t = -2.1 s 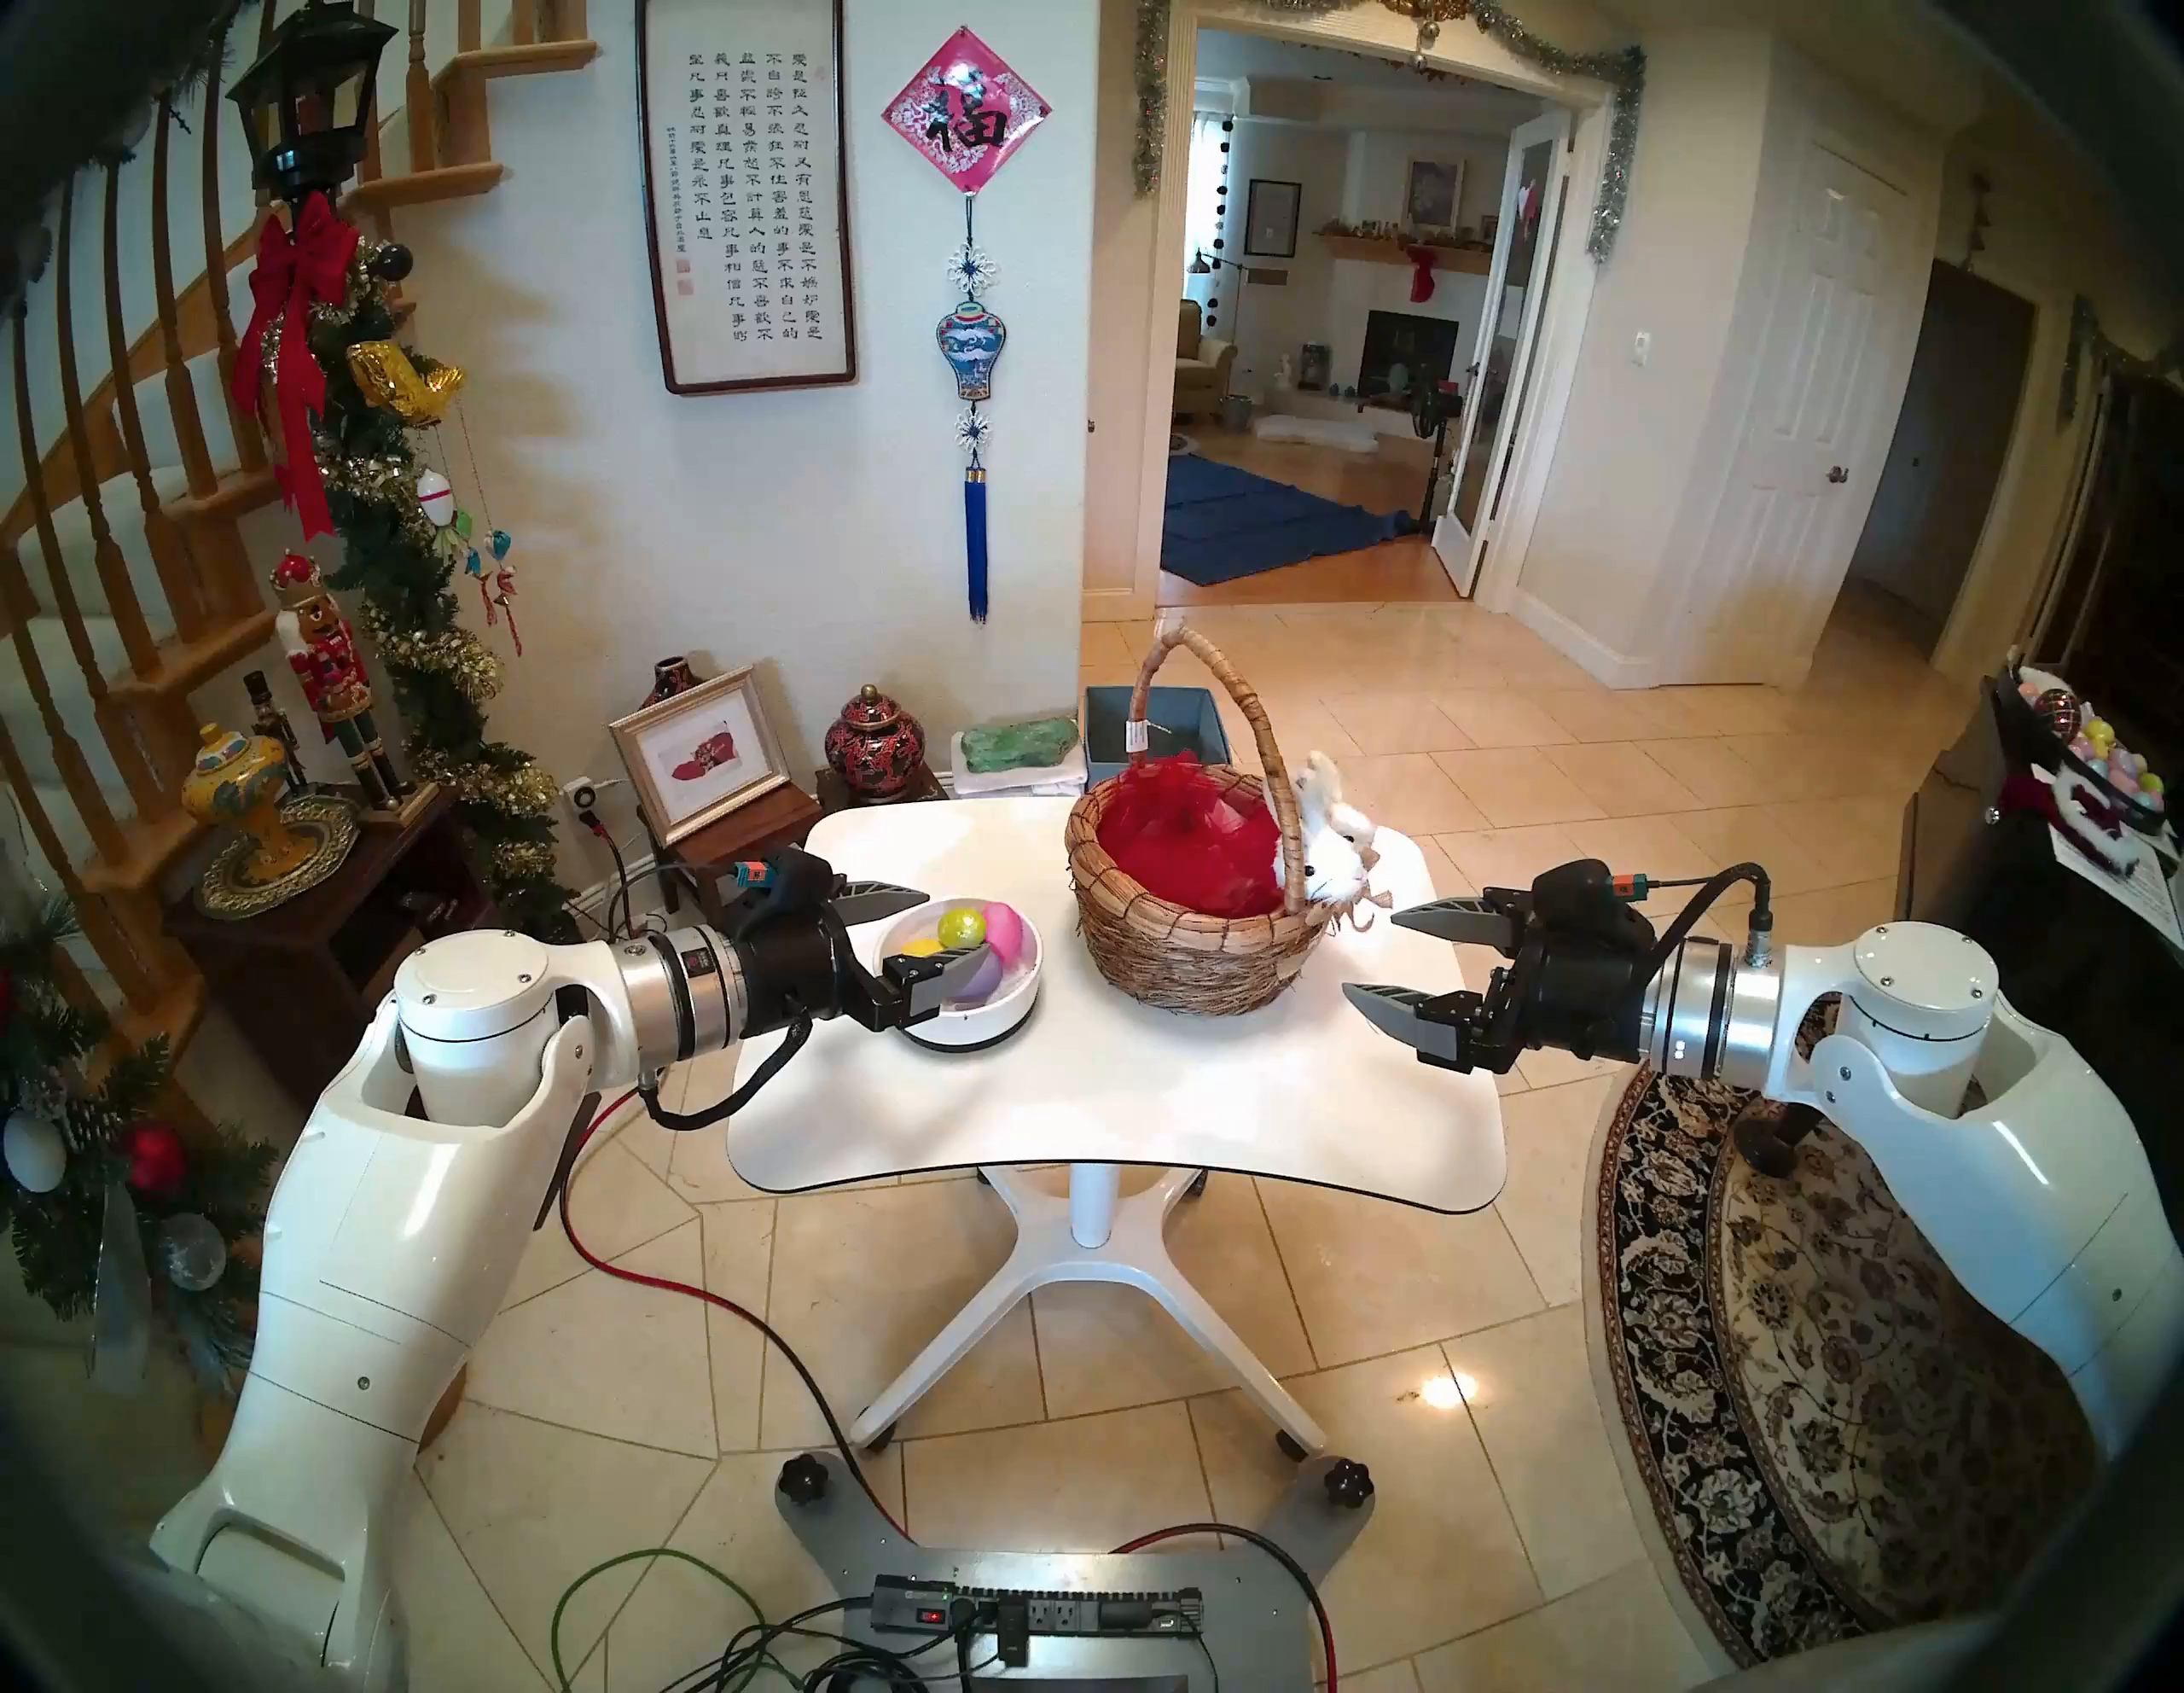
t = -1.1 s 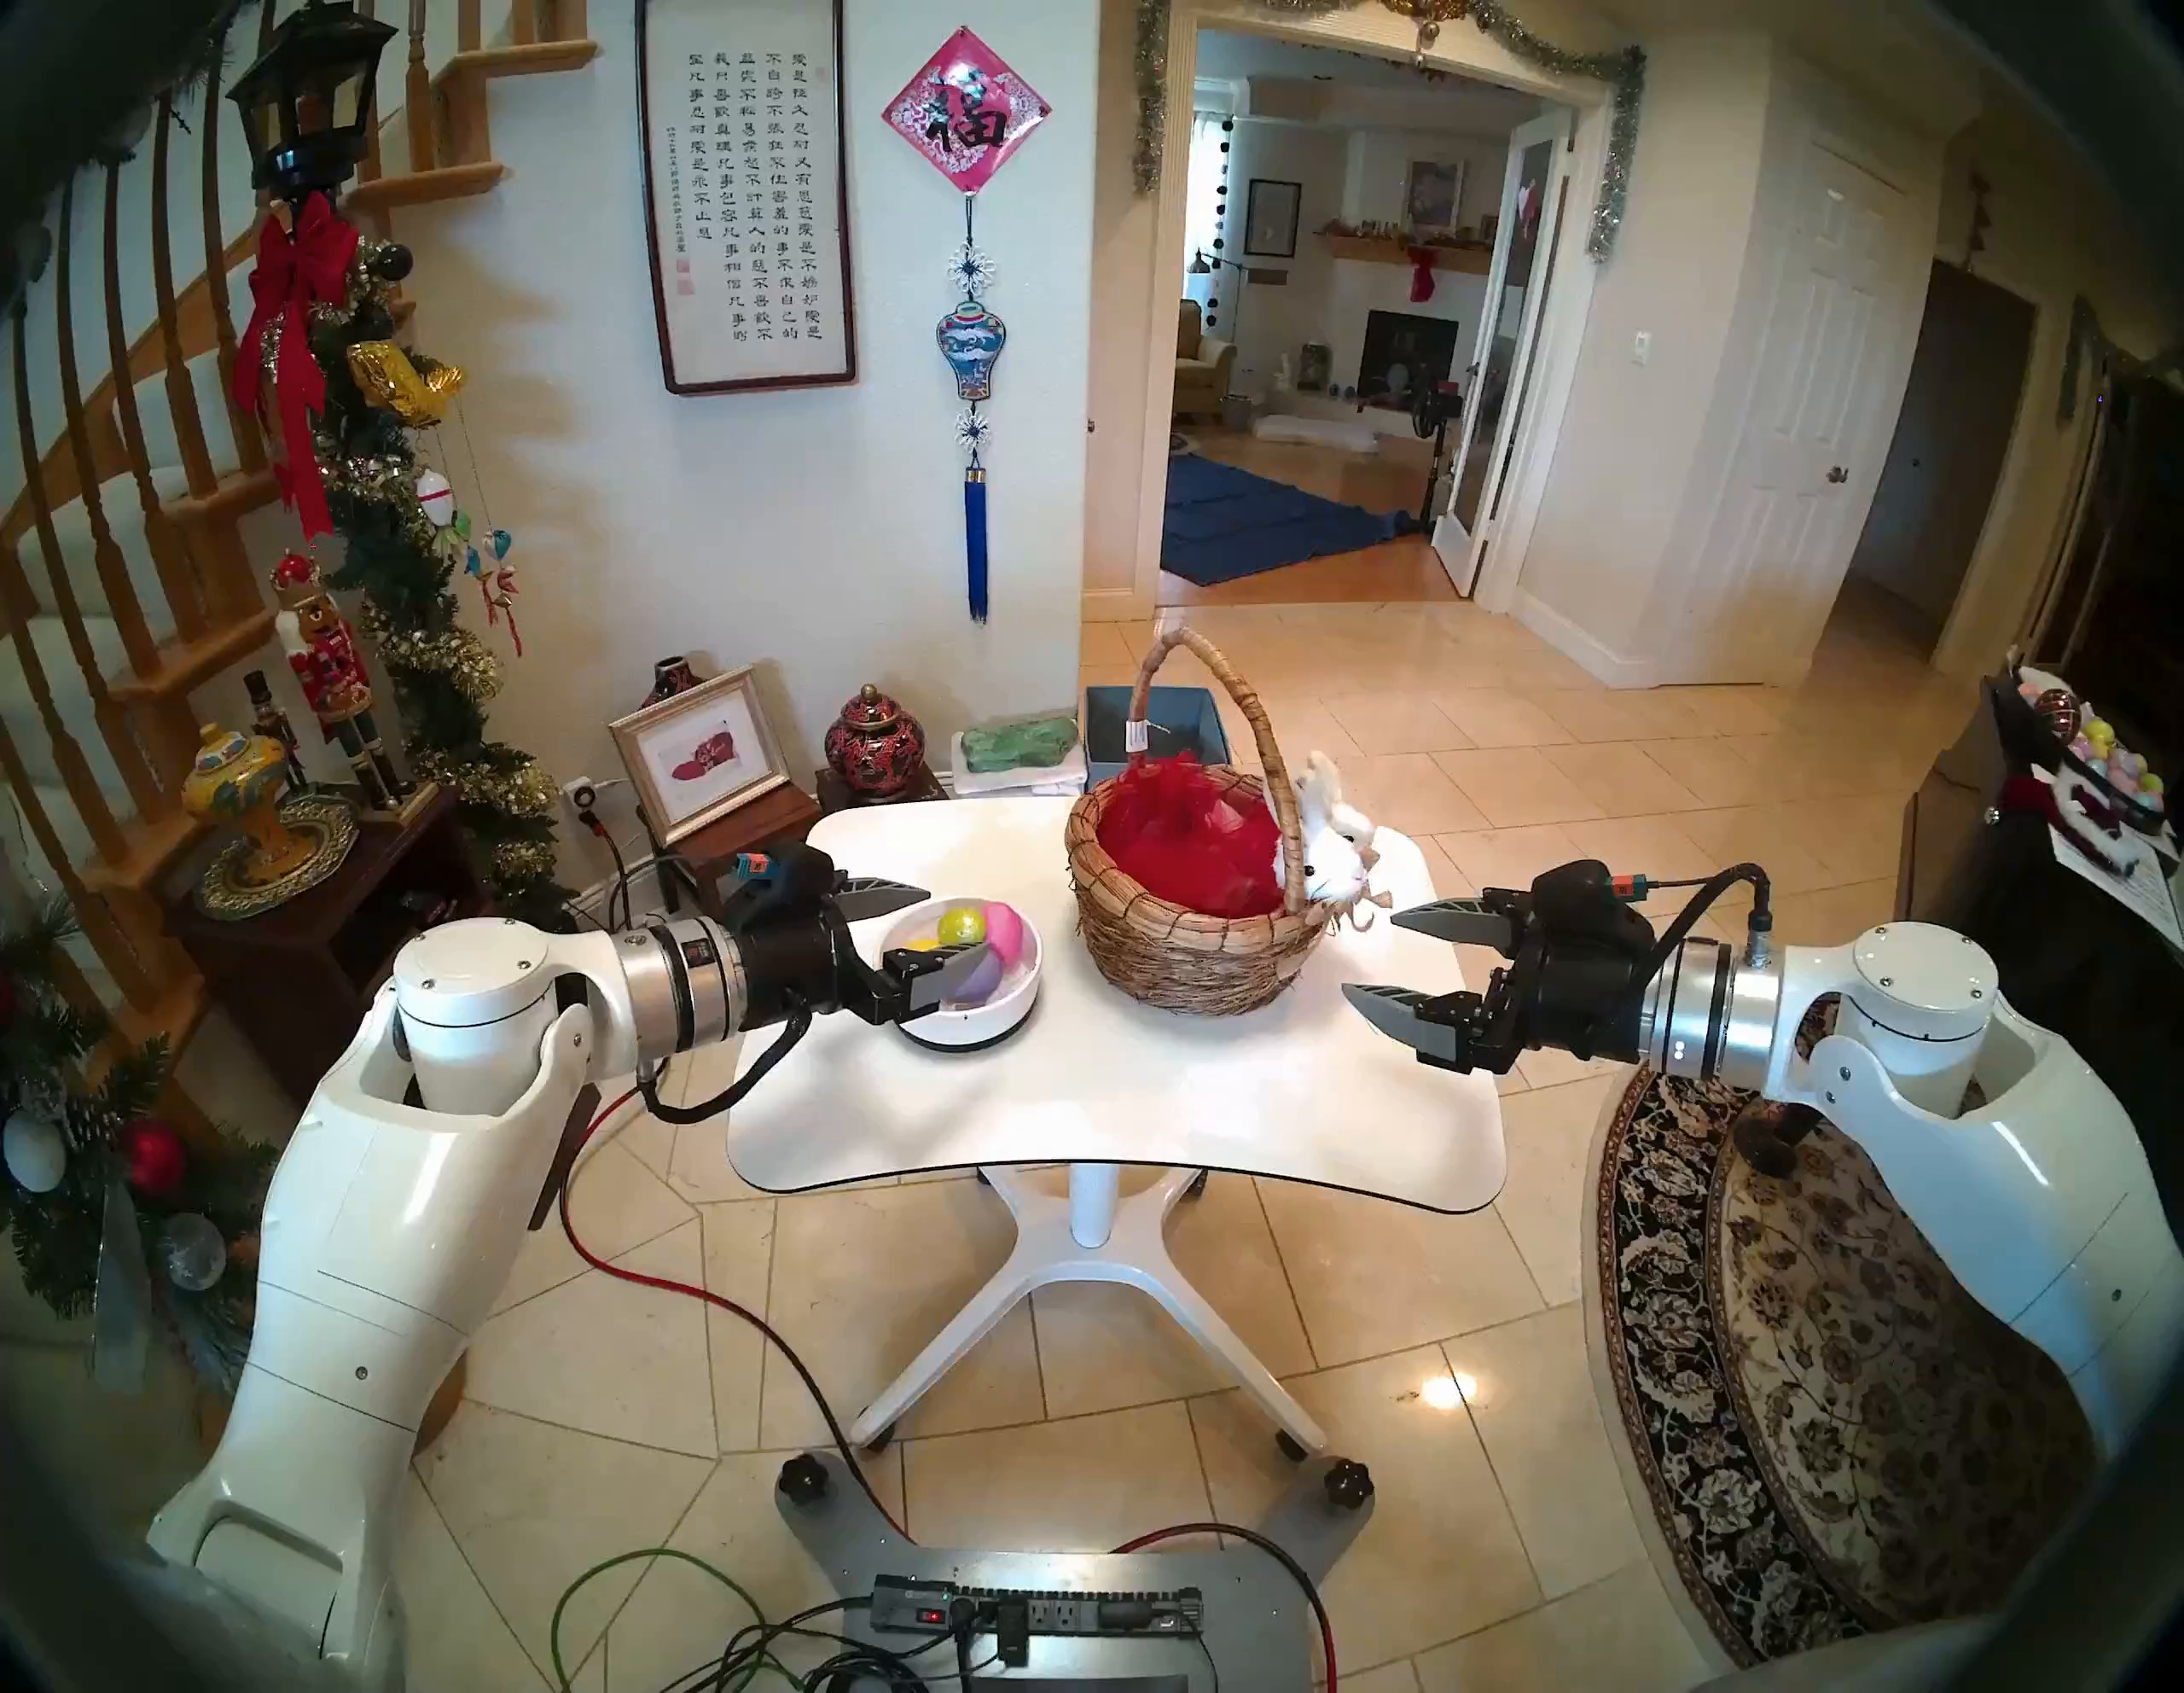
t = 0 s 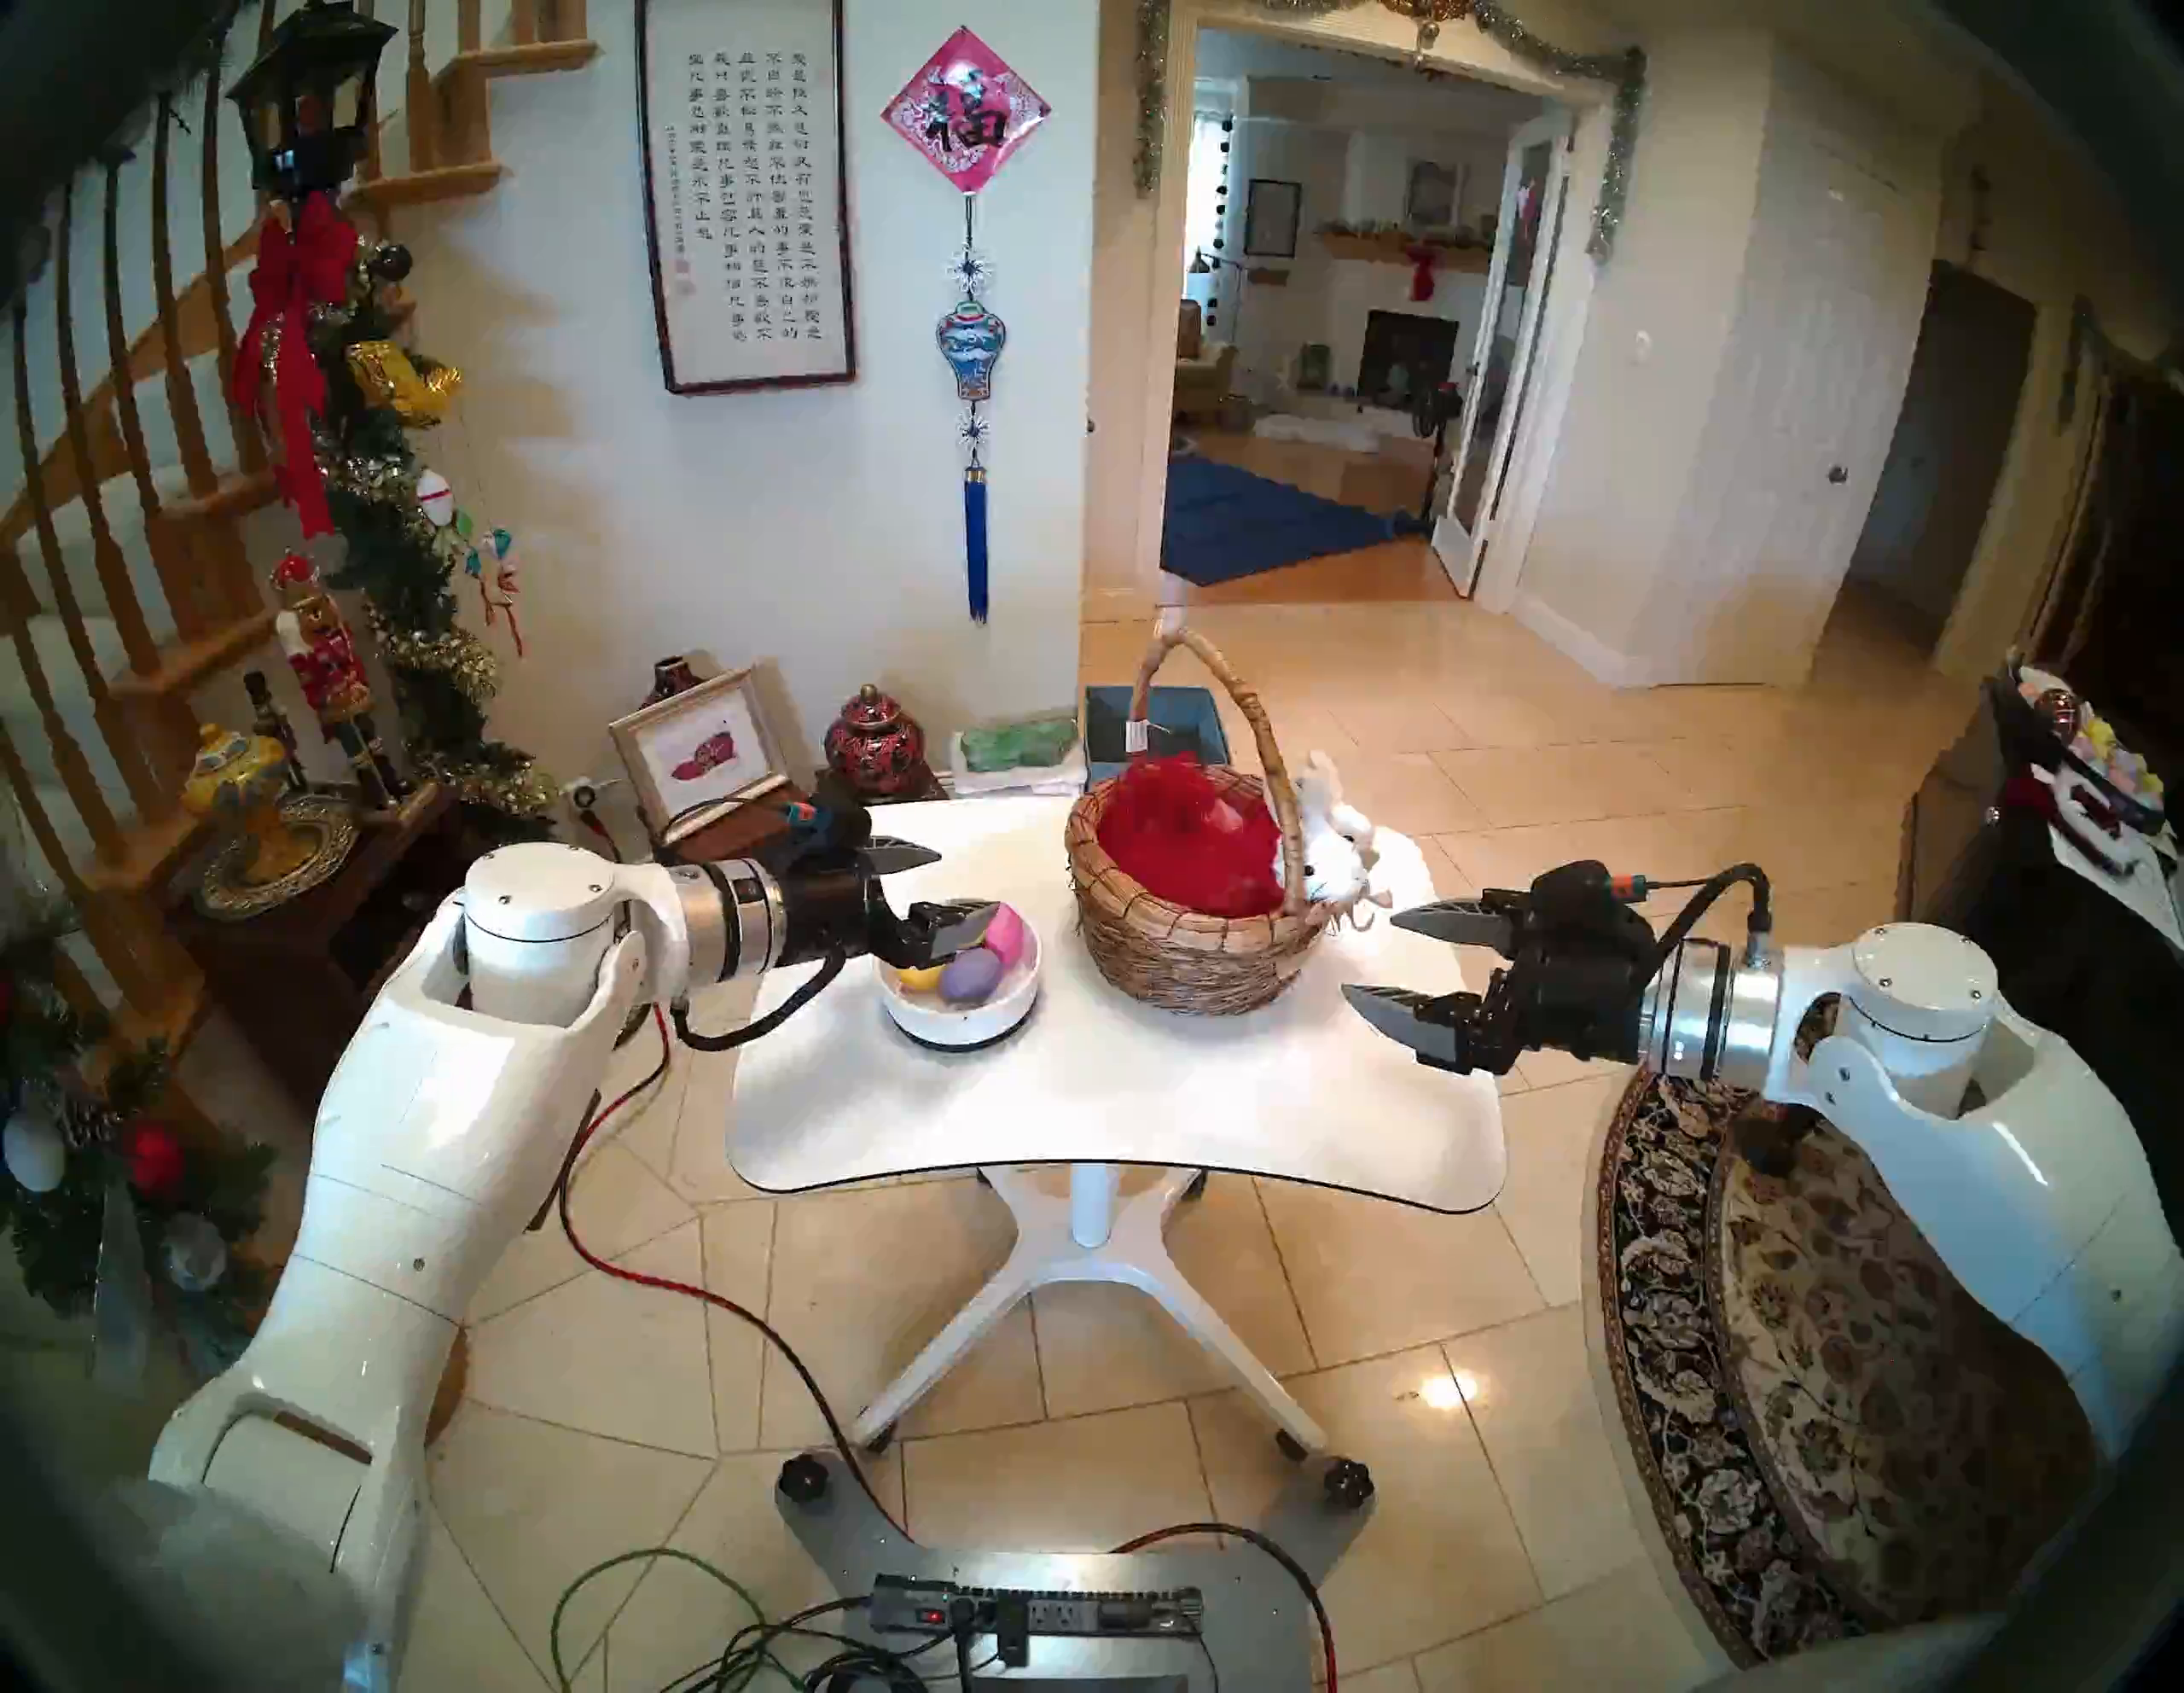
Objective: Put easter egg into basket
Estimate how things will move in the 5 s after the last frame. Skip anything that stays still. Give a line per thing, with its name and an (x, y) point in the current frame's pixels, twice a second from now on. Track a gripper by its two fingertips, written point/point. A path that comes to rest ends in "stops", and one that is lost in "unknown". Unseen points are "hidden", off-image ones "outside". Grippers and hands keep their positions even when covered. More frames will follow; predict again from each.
lime green easter egg: (962, 925) (962, 925) (962, 925) (962, 925) (962, 925) (962, 922) (969, 898) (1007, 843) (1111, 804) (1177, 798) (1199, 820)
robot's left gripper: (898, 857)/(955, 907) (906, 851)/(959, 910) (901, 857)/(950, 916) (892, 864)/(939, 923) (895, 883)/(940, 943) (907, 893)/(938, 935) (920, 880)/(938, 906) (953, 826)/(971, 850) (1064, 777)/(1084, 800) (1137, 775)/(1158, 796) (1154, 785)/(1178, 807)

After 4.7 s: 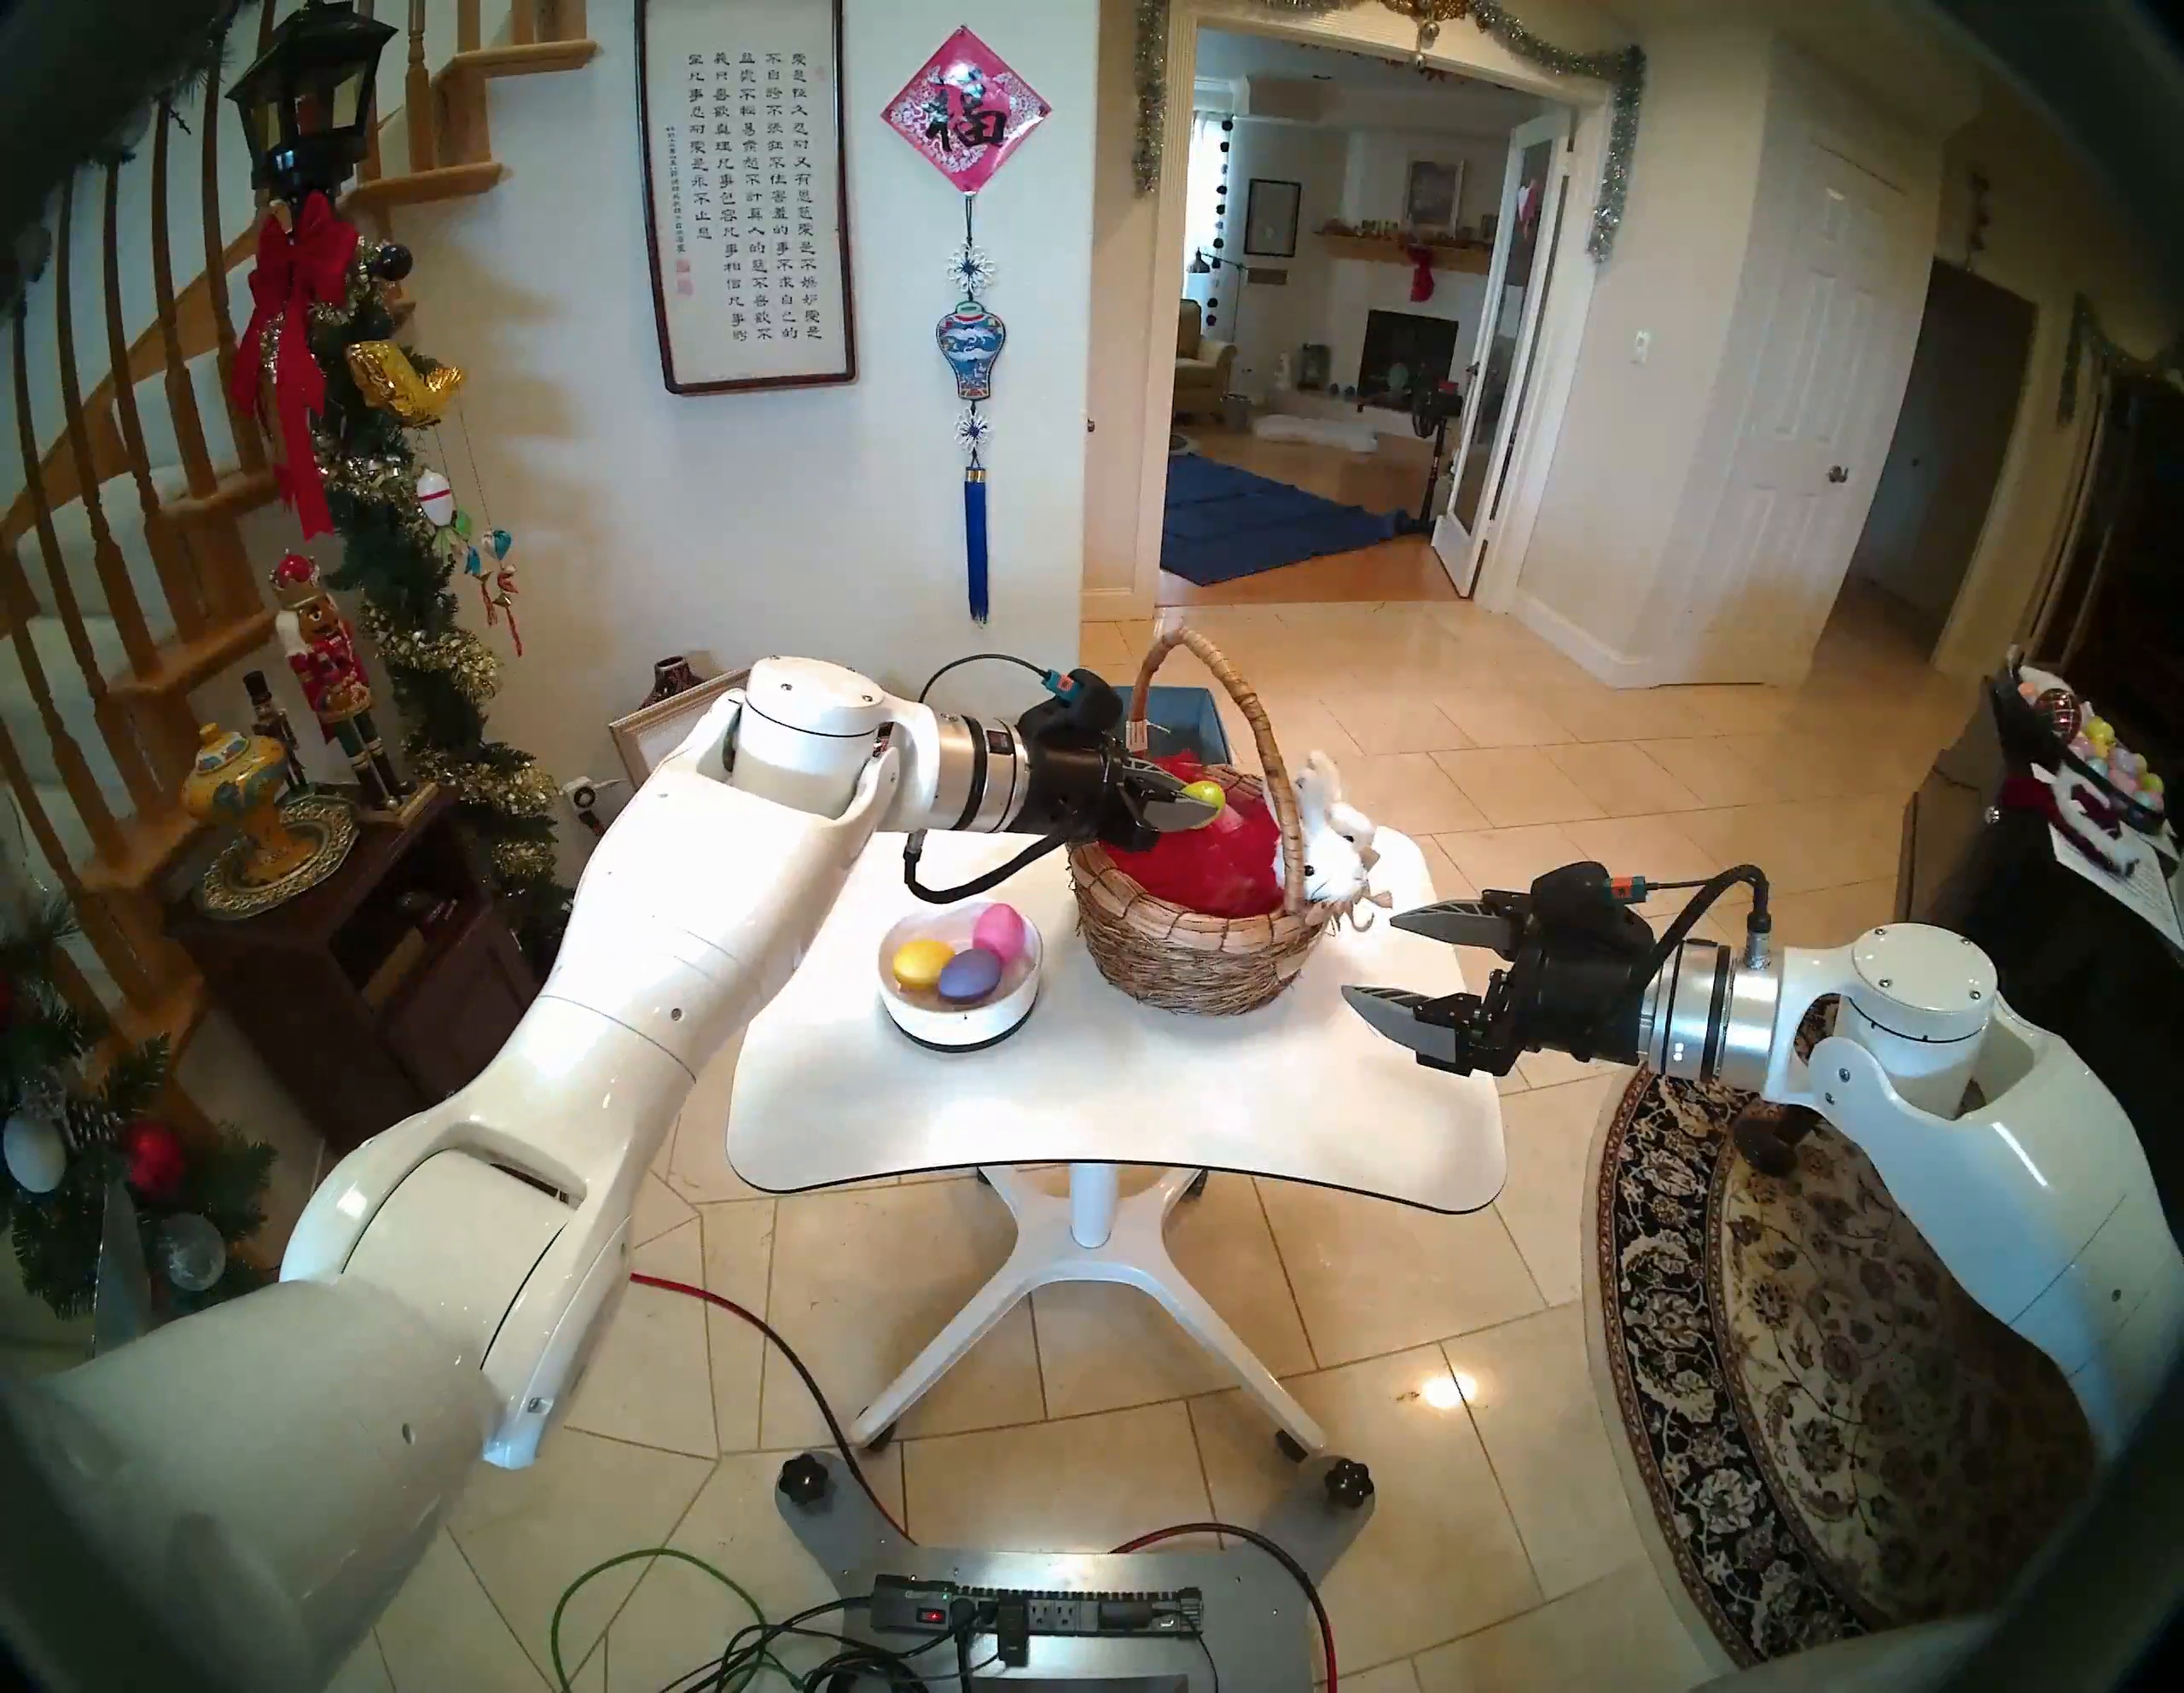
robot's left gripper: (1152, 779)/(1174, 799) (1141, 775)/(1183, 813) (1075, 719)/(1123, 768) (968, 784)/(1016, 832) (915, 833)/(969, 888) (914, 875)/(966, 936) (910, 889)/(964, 950) (930, 895)/(982, 960) stops

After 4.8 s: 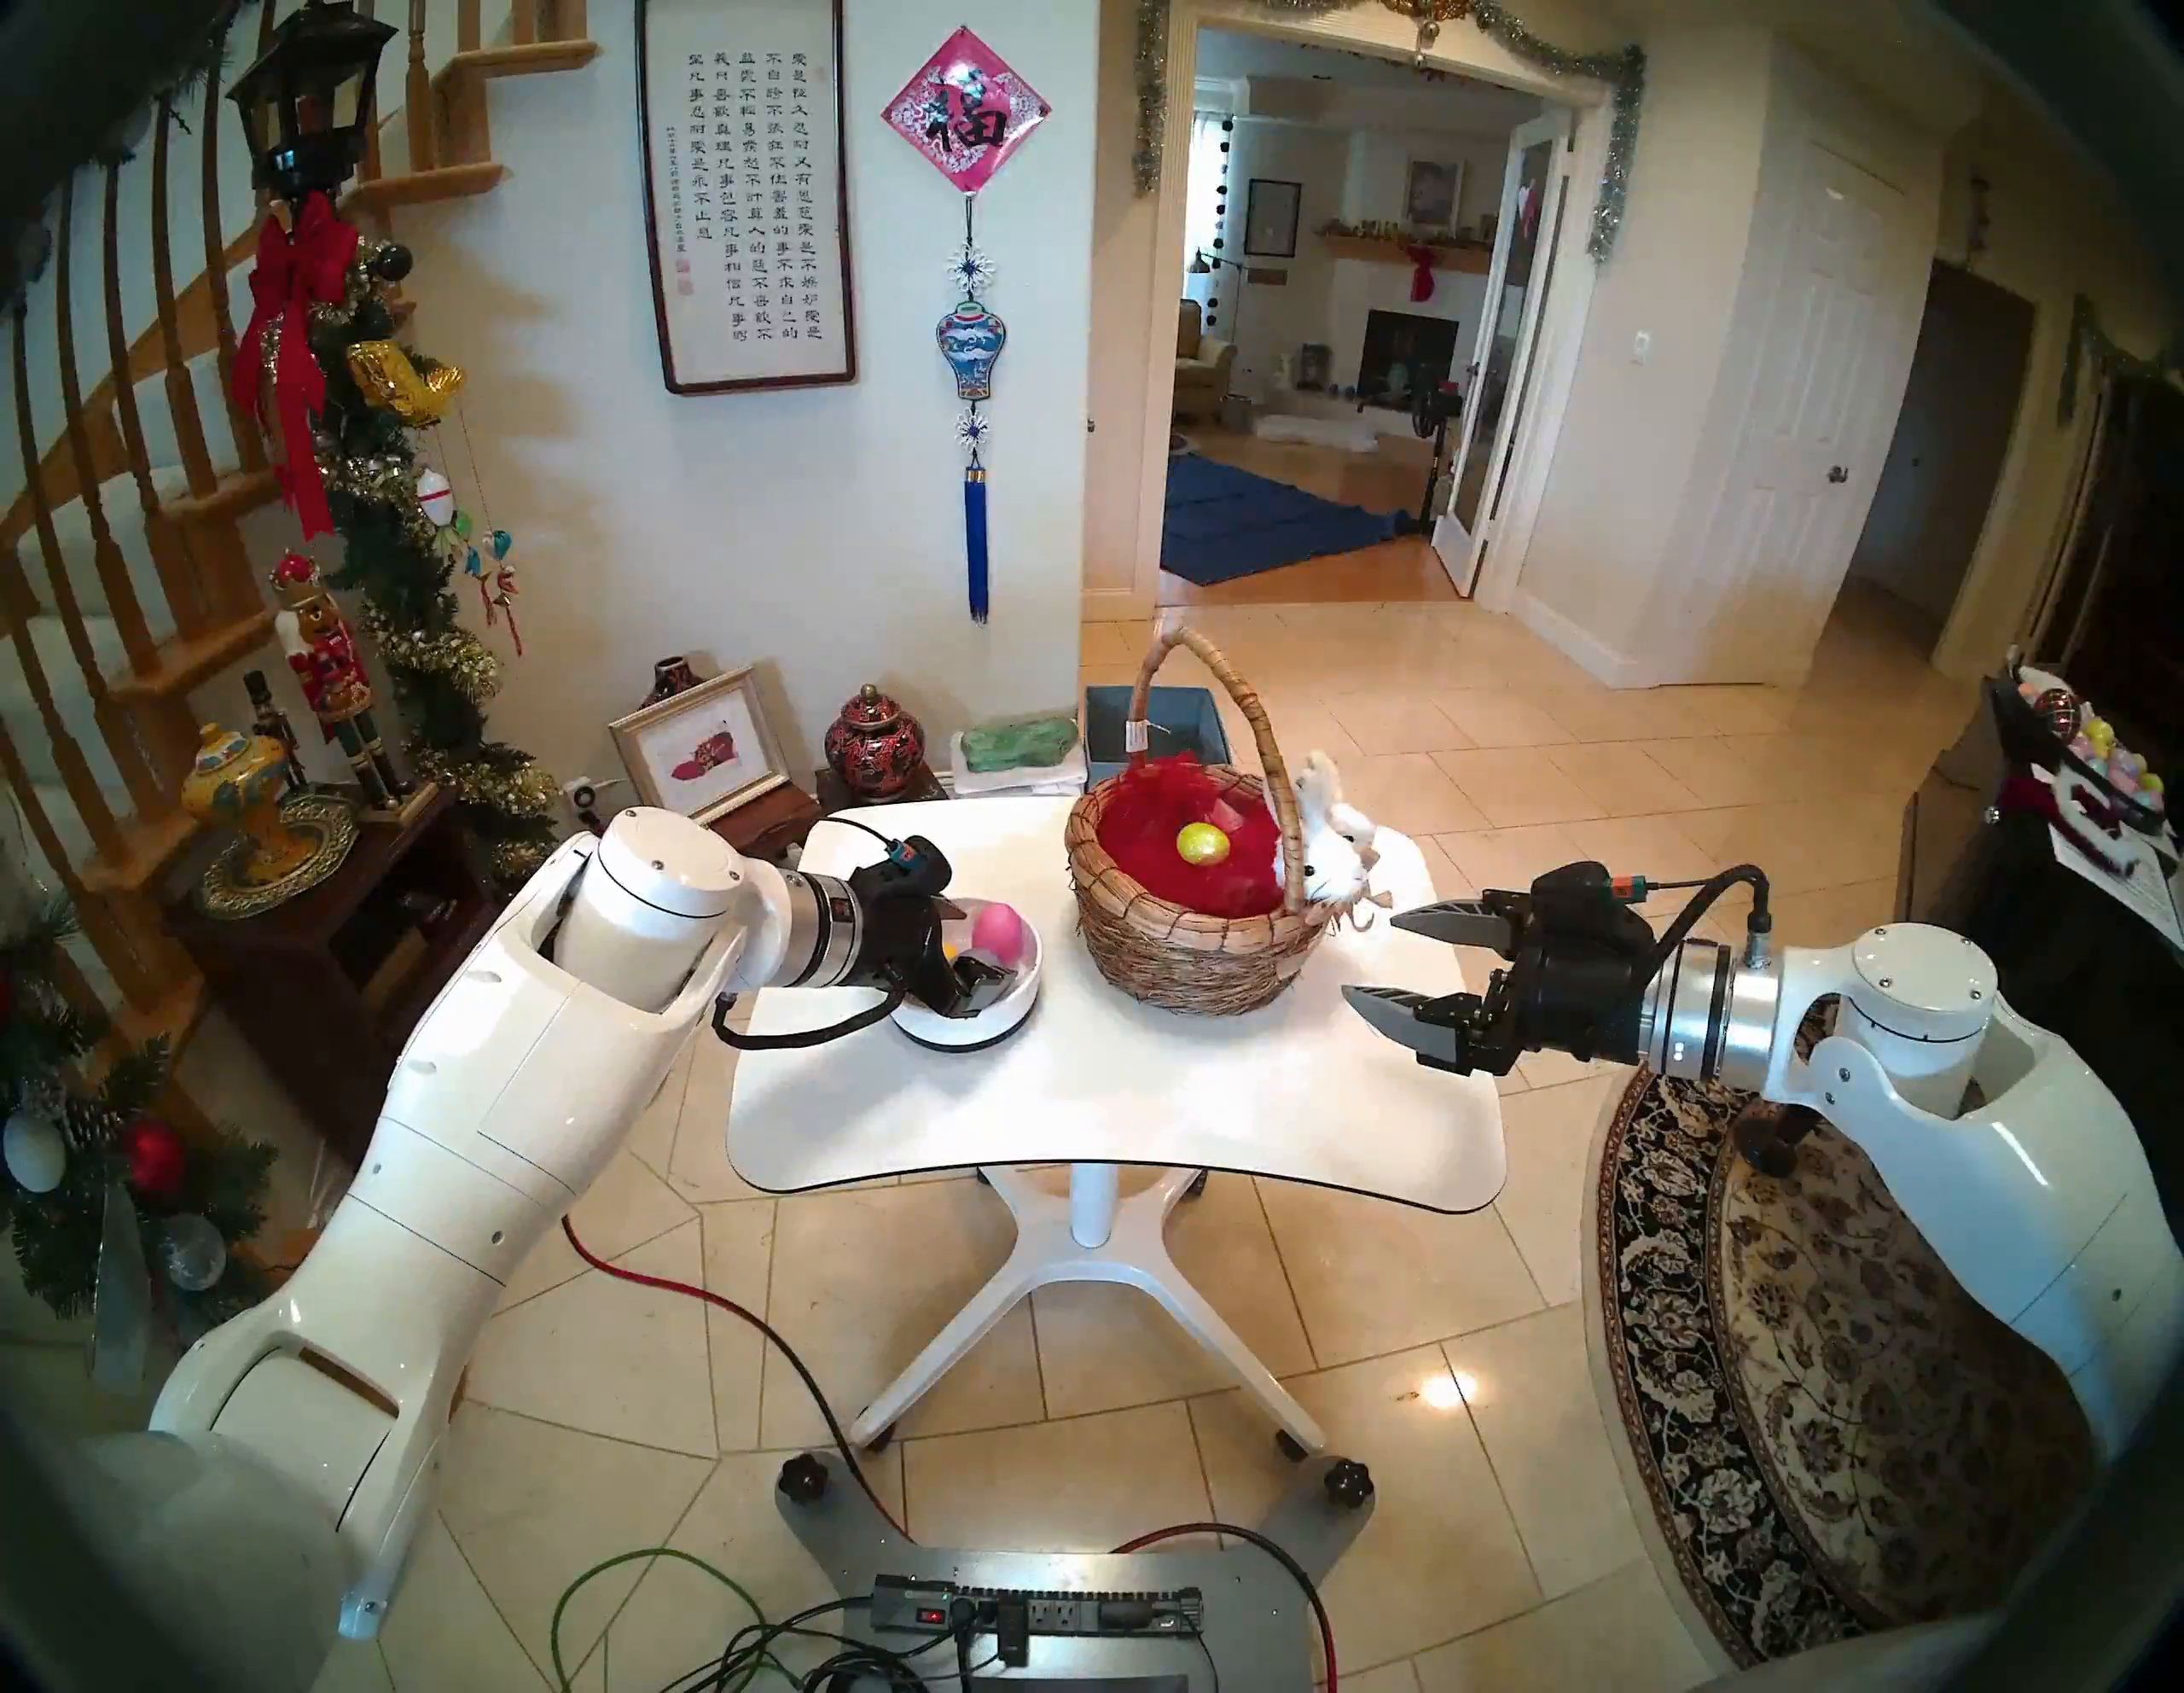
robot's left gripper: (934, 907)/(984, 967) (946, 906)/(989, 958) (953, 909)/(978, 940) (947, 893)/(971, 921) (945, 890)/(964, 913) (943, 913)/(981, 954) (943, 905)/(983, 945) (947, 899)/(987, 938) (952, 905)/(992, 944) (958, 908)/(983, 932) (958, 894)/(983, 919)

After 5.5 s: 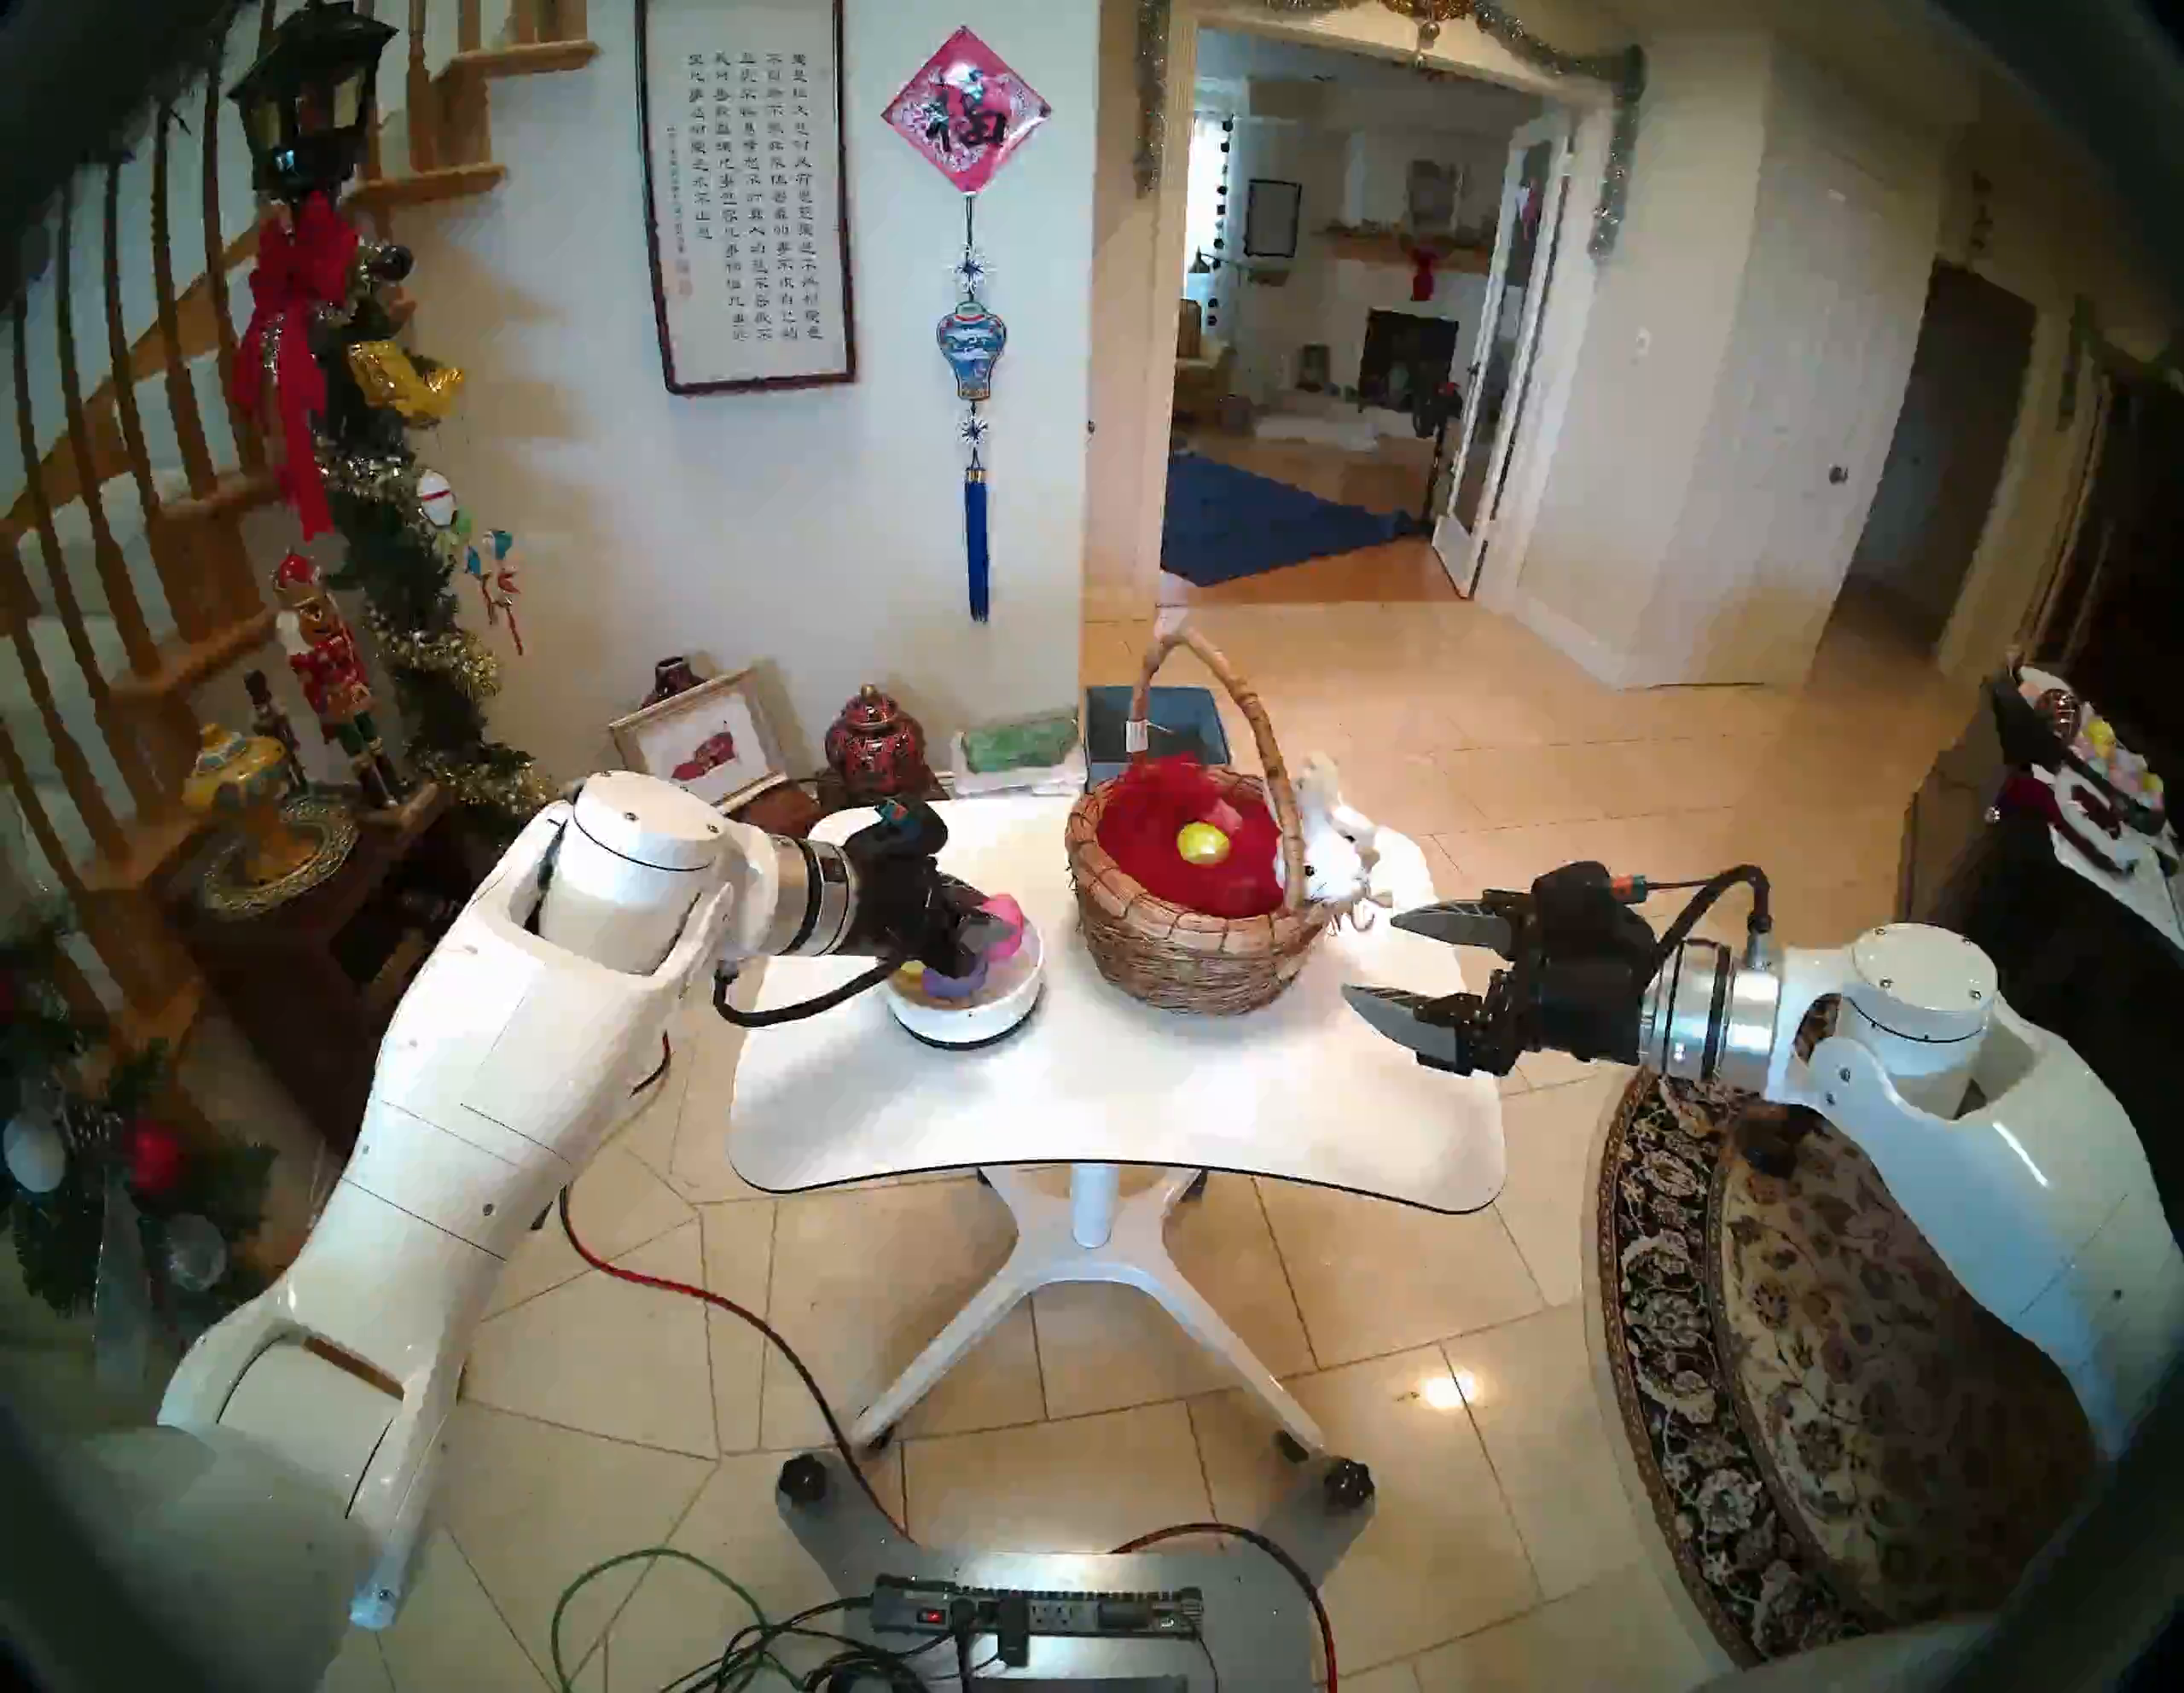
robot's left gripper: (953, 893)/(978, 918) (957, 902)/(983, 927) (956, 900)/(985, 929) (946, 889)/(990, 934) (959, 910)/(999, 951) (952, 916)/(991, 954) (952, 910)/(992, 948) (962, 920)/(1002, 959) (958, 915)/(1001, 957) (966, 910)/(988, 931) (955, 877)/(979, 898)

